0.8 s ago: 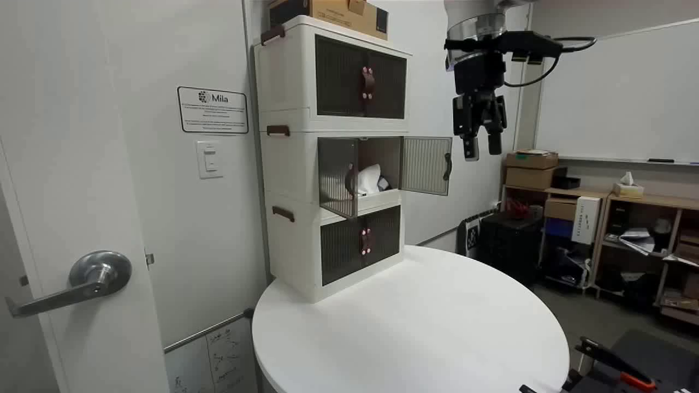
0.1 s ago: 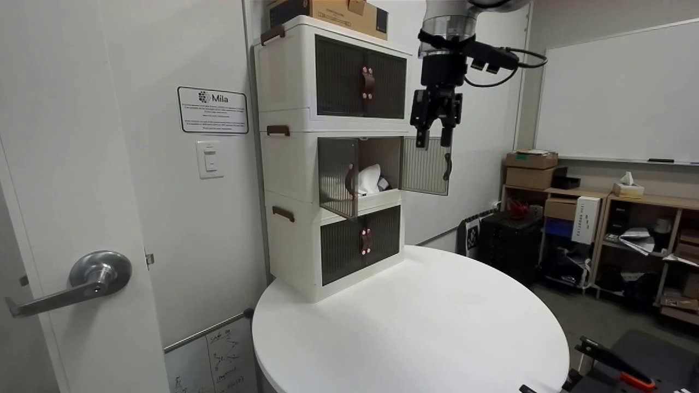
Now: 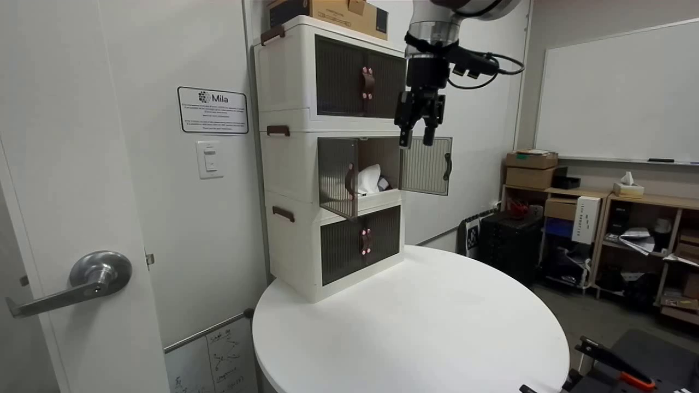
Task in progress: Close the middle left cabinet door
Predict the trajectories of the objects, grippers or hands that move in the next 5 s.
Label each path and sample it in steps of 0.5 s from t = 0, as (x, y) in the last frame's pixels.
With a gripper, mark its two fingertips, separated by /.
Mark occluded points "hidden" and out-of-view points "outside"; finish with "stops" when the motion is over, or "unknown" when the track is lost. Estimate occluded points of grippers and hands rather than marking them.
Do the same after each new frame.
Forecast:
gripper: (427, 145)/(405, 150) (372, 153)/(349, 157) (367, 145)/(344, 154) (383, 115)/(361, 131) (379, 135)/(352, 141) (383, 160)/(356, 159) (372, 169)/(349, 171) (359, 155)/(338, 161) (358, 152)/(337, 160) (358, 148)/(337, 154) (365, 157)/(343, 158)

